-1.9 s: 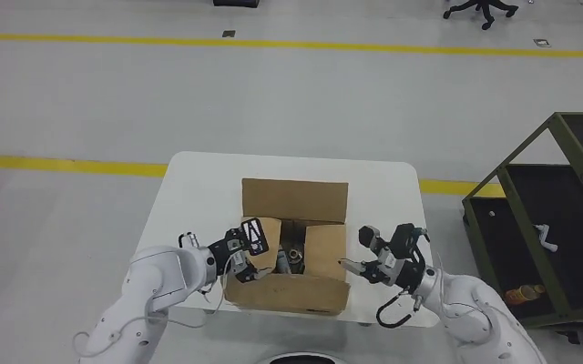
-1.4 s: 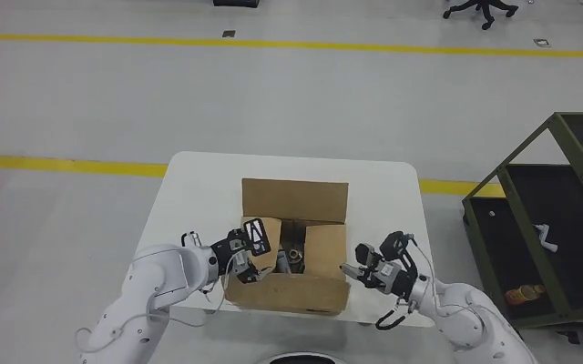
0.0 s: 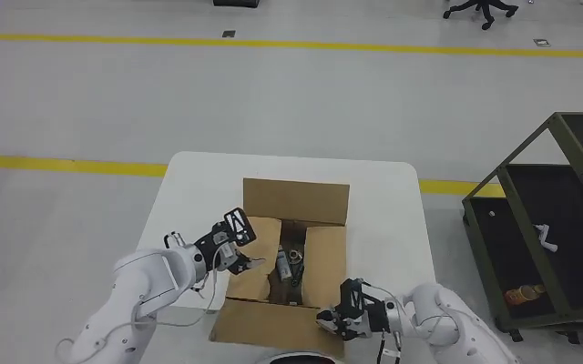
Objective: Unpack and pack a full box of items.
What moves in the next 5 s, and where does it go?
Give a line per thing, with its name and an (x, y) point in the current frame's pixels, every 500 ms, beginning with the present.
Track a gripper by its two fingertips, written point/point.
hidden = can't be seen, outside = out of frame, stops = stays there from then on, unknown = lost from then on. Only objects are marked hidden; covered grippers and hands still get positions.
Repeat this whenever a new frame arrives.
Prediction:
robot's left gripper: (238, 212)/(264, 264) (237, 215)/(263, 266) (237, 215)/(264, 266) (253, 213)/(279, 265) (253, 213)/(279, 265) (253, 213)/(279, 265) (259, 214)/(287, 264) (268, 221)/(294, 271) (269, 225)/(297, 273) (262, 230)/(286, 275) (261, 231)/(279, 274)
robot's right gripper: (316, 324)/(316, 324) (317, 328)/(317, 328) (321, 308)/(321, 307) (372, 253)/(372, 253) (355, 274)/(355, 274) (346, 276)/(346, 276) (350, 274)/(350, 274) (352, 274)/(353, 274) (350, 274)/(350, 274) (354, 274)/(354, 274) (356, 275)/(356, 274)

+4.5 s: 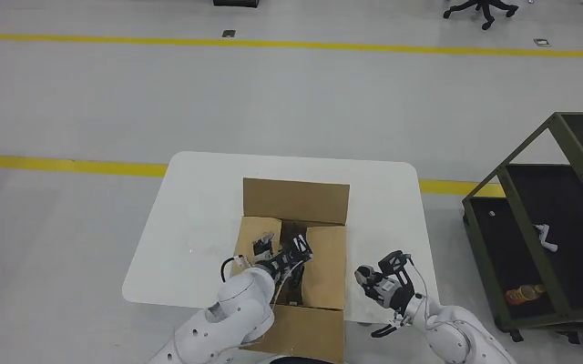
robot's left gripper: (262, 230)/(286, 275) (261, 231)/(279, 274) (259, 234)/(272, 265) (259, 238)/(260, 239) (257, 233)/(258, 234) (257, 231)/(259, 232) (254, 233)/(256, 234) (237, 231)/(255, 238) (186, 218)/(234, 239) (163, 223)/(212, 244) (161, 231)/(208, 253)
robot's right gripper: (354, 274)/(354, 274) (356, 275)/(356, 274) (355, 274)/(355, 274) (354, 273)/(354, 273) (349, 271)/(349, 271) (351, 268)/(352, 268) (369, 252)/(369, 252) (356, 248)/(356, 248) (353, 240)/(353, 240) stops

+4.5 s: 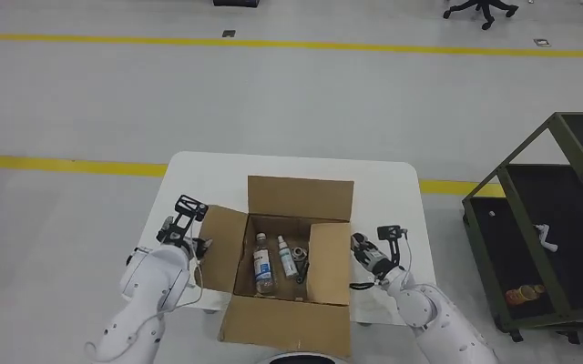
robot's left gripper: (163, 223)/(212, 244) (161, 231)/(208, 253) (166, 236)/(211, 259) (163, 233)/(210, 255) (168, 219)/(219, 243) (187, 206)/(239, 235) (260, 220)/(302, 262) (280, 234)/(319, 272) (287, 241)/(324, 277) (302, 266)/(332, 275) (303, 268)/(332, 275)
robot's right gripper: (348, 238)/(349, 238) (349, 241)/(350, 241) (347, 242)/(348, 242) (347, 242)/(348, 242) (356, 242)/(357, 242) (364, 241)/(364, 241) (377, 239)/(377, 239) (387, 238)/(388, 238) (393, 230)/(393, 230) (397, 231)/(397, 231) (397, 234)/(398, 234)

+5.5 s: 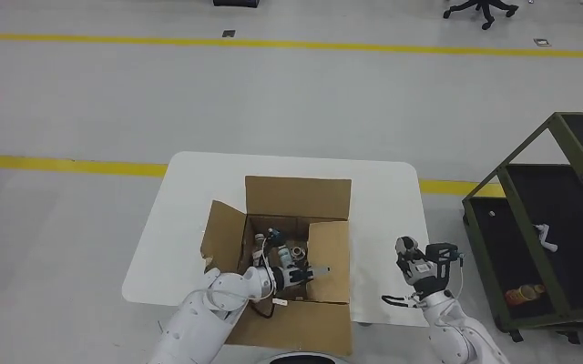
robot's left gripper: (302, 271)/(329, 270) (305, 273)/(328, 266) (307, 274)/(326, 264) (311, 270)/(325, 257) (333, 259)/(344, 248) (357, 267)/(374, 259) (360, 271)/(385, 269) stops
robot's right gripper: (397, 239)/(397, 239) (370, 259)/(371, 259) (353, 259)/(353, 259) (350, 259)/(351, 259) (403, 230)/(403, 230) (429, 221)/(440, 223) (445, 218)/(458, 221) (429, 223)/(446, 226) (406, 233)/(414, 241) (394, 233)/(399, 240) (386, 240)/(386, 241)

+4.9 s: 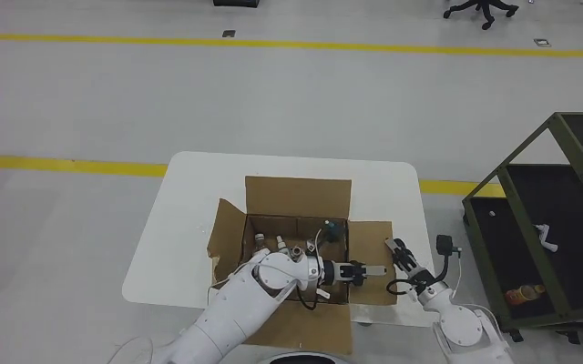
robot's left gripper: (361, 275)/(386, 272) (358, 266)/(382, 262) (334, 246)/(362, 249) (302, 244)/(336, 247) (303, 244)/(336, 247) (295, 247)/(331, 253) (261, 261)/(305, 272) (261, 261)/(306, 272) (252, 256)/(299, 263) stops
robot's right gripper: (385, 239)/(388, 242) (385, 244)/(385, 244) (396, 225)/(418, 229) (408, 206)/(417, 204) (376, 229)/(376, 228) (376, 236)/(377, 236) (374, 238)/(376, 237) (377, 238)/(377, 238) (394, 219)/(394, 219) (455, 213)/(456, 213) (458, 215)/(458, 215)

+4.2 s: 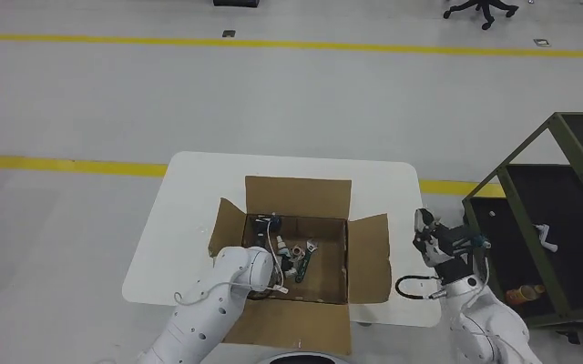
robot's left gripper: (254, 257)/(300, 264) (254, 257)/(300, 264) (254, 257)/(300, 264) (254, 257)/(300, 264) (254, 257)/(300, 264) (249, 254)/(295, 261) (246, 259)/(291, 264) (246, 257)/(291, 262) (246, 253)/(290, 259) (250, 256)/(280, 261) (253, 258)/(279, 262)
robot's right gripper: (414, 210)/(415, 210) (458, 215)/(458, 215) stops

